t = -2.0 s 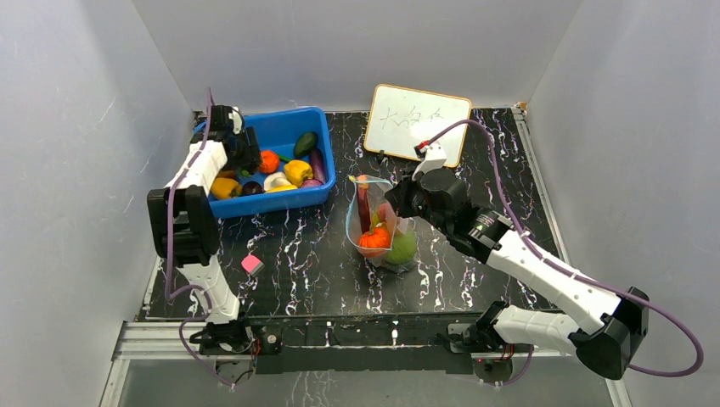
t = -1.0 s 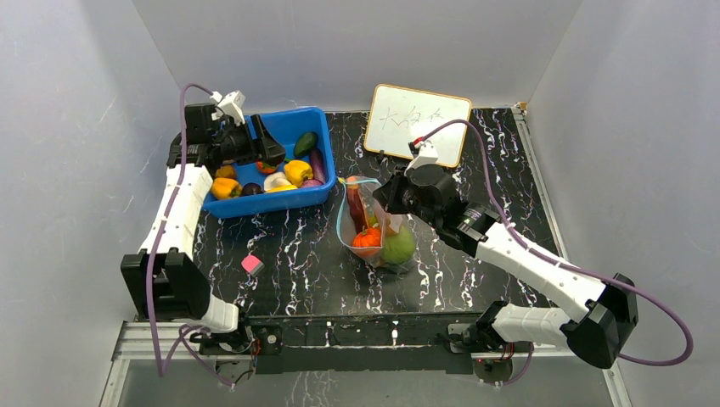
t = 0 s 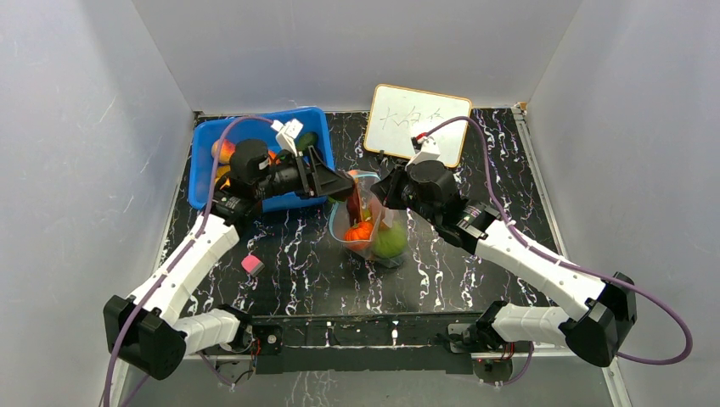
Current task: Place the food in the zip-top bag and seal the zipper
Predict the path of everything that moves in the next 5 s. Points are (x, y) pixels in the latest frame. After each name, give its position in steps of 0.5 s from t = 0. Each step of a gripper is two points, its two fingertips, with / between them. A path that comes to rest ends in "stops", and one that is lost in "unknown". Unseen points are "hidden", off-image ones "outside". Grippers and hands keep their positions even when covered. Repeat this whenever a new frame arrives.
dark purple round fruit: (342, 188) (355, 202) (359, 211) (359, 213) (359, 214) hidden hidden hidden hidden hidden hidden
orange toy pumpkin: (359, 236) (359, 236) (360, 236) (360, 236) (363, 236) (375, 234) (374, 239) (372, 241) stops
robot's left gripper: (340, 185)/(349, 184) (353, 198)/(365, 197) (344, 192)/(362, 193) (328, 193)/(341, 193) (345, 202)/(345, 202) (351, 196)/(351, 196) (354, 202)/(354, 202) (355, 200)/(355, 200) (354, 197)/(354, 197) stops
robot's right gripper: (373, 186)/(373, 186) (373, 186)/(373, 186) (374, 184)/(374, 184) (375, 184)/(375, 184) (376, 186)/(376, 186) (384, 180)/(384, 180) (382, 191)/(383, 190) (370, 198)/(387, 190) (357, 211)/(379, 198) (349, 219)/(371, 207) (345, 219)/(369, 206)

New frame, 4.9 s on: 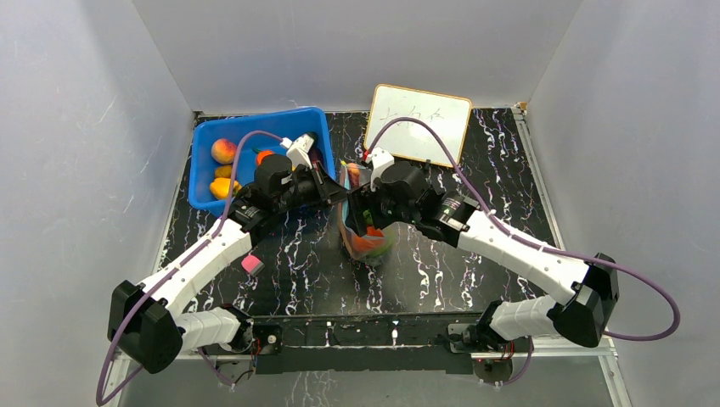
clear zip-top bag: (367, 216) (366, 215) (360, 222) (366, 236) (366, 237) (366, 236) (368, 239) (374, 244) stops
orange toy pumpkin: (368, 238) (372, 235) (366, 240) (380, 251) (382, 251) (383, 250) (386, 251) (390, 250) stops
robot's left gripper: (353, 194)/(353, 194) (353, 192)/(353, 192) (347, 192)/(355, 193) (328, 205)/(335, 215) (317, 219)/(322, 238) (321, 220)/(323, 233) (327, 233)/(327, 233) (335, 235)/(335, 235) (338, 236)/(338, 236) stops
robot's right gripper: (347, 222)/(370, 208) (343, 214)/(369, 204) (369, 211)/(369, 211) (383, 216)/(383, 216) (384, 214)/(384, 214) (383, 215)/(383, 215) (383, 213)/(393, 205) (351, 218)/(363, 198) (335, 235)/(343, 210) (335, 234)/(336, 230) (341, 234)/(341, 234)

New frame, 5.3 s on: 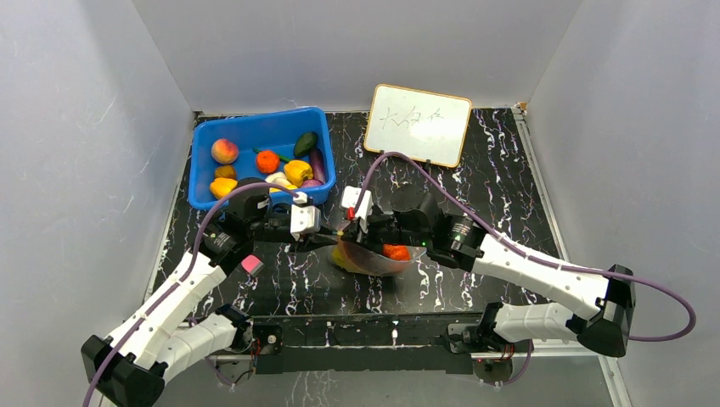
robot's right gripper: (341, 234)/(341, 234) (340, 239)/(343, 231) (337, 237)/(337, 237) (355, 236)/(355, 235) (352, 238)/(352, 238) (347, 237)/(347, 237) (353, 235)/(353, 235) (362, 237)/(362, 237) (351, 243)/(351, 243) (353, 242)/(353, 242) (362, 240)/(362, 240)

